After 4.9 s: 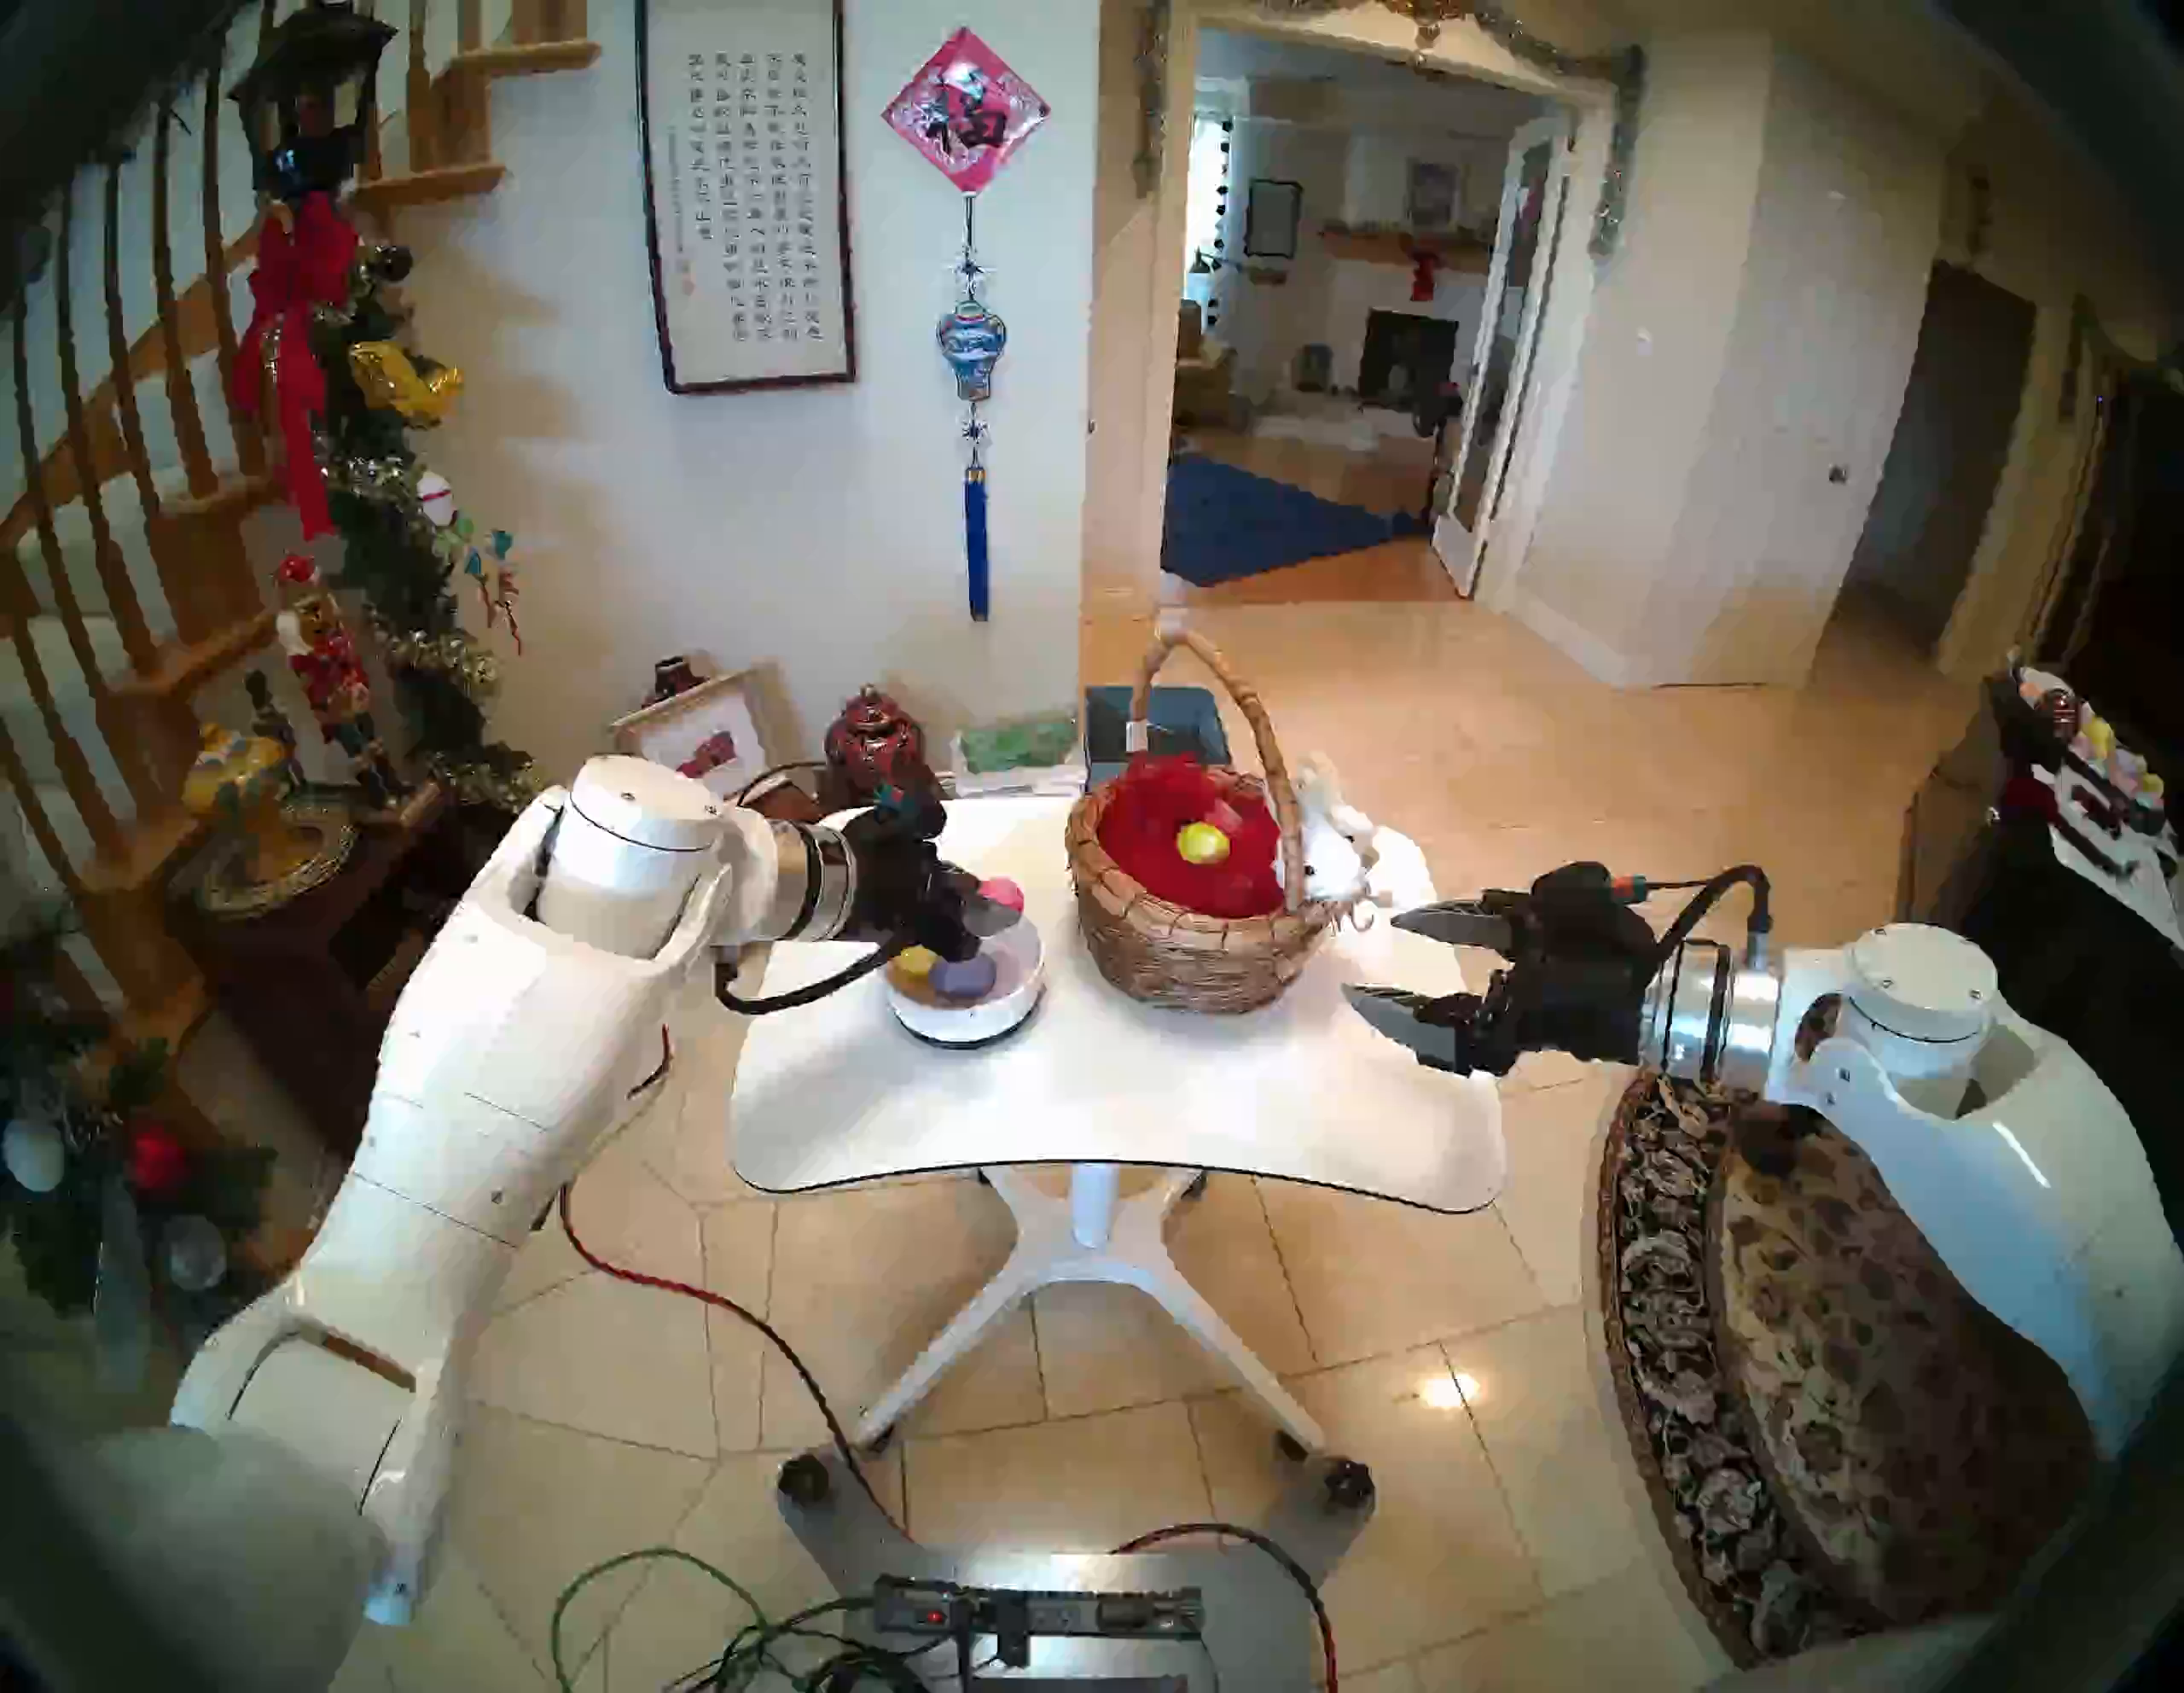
pink easter egg: (996, 905) (1010, 877) (1058, 846) (1109, 819) (1157, 819) stops
robot's left gripper: (954, 884)/(978, 905) (965, 857)/(990, 879) (1009, 829)/(1037, 852) (1062, 796)/(1089, 819) (1117, 793)/(1144, 816) (1140, 800)/(1170, 828) (1086, 731)/(1146, 781) (988, 725)/(1045, 776) (901, 816)/(951, 880) (858, 865)/(911, 934) (881, 891)/(936, 961)

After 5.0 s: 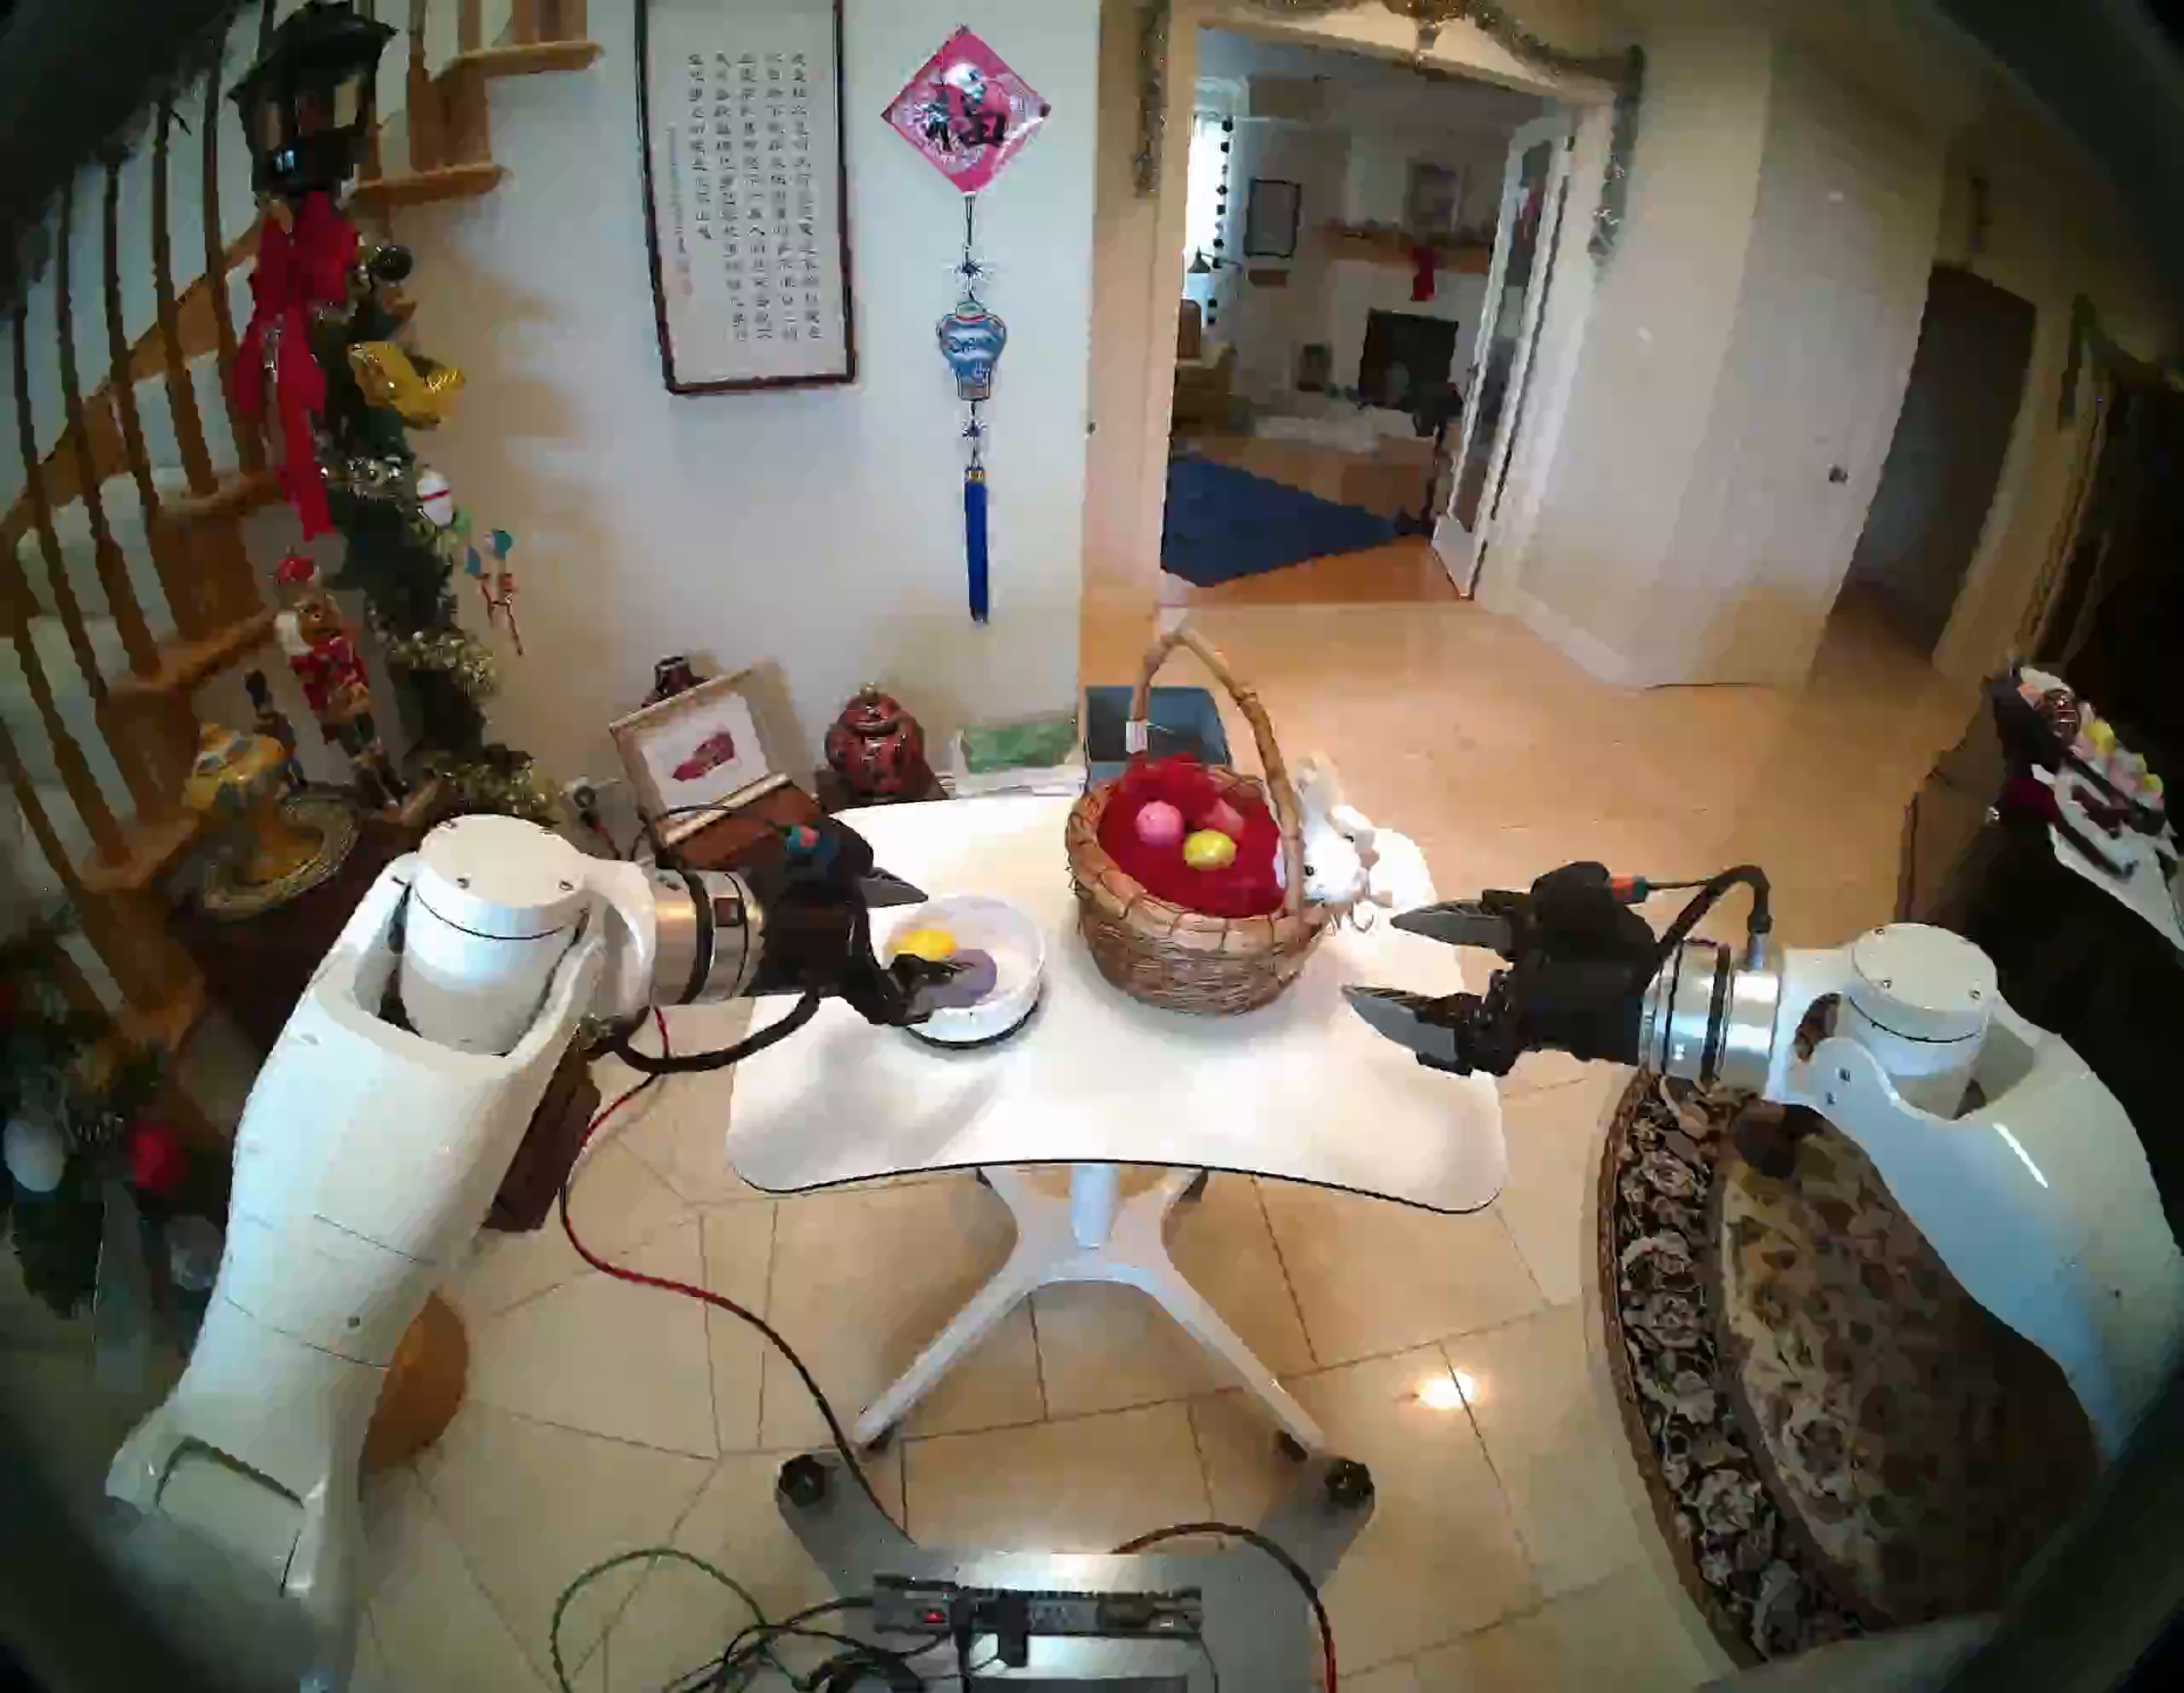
robot's left gripper: (881, 891)/(936, 961) (891, 902)/(947, 967) (894, 895)/(949, 960) (891, 899)/(941, 967) (892, 898)/(941, 967) (904, 915)/(951, 985) (904, 915)/(951, 984) (915, 925)/(943, 969) stops

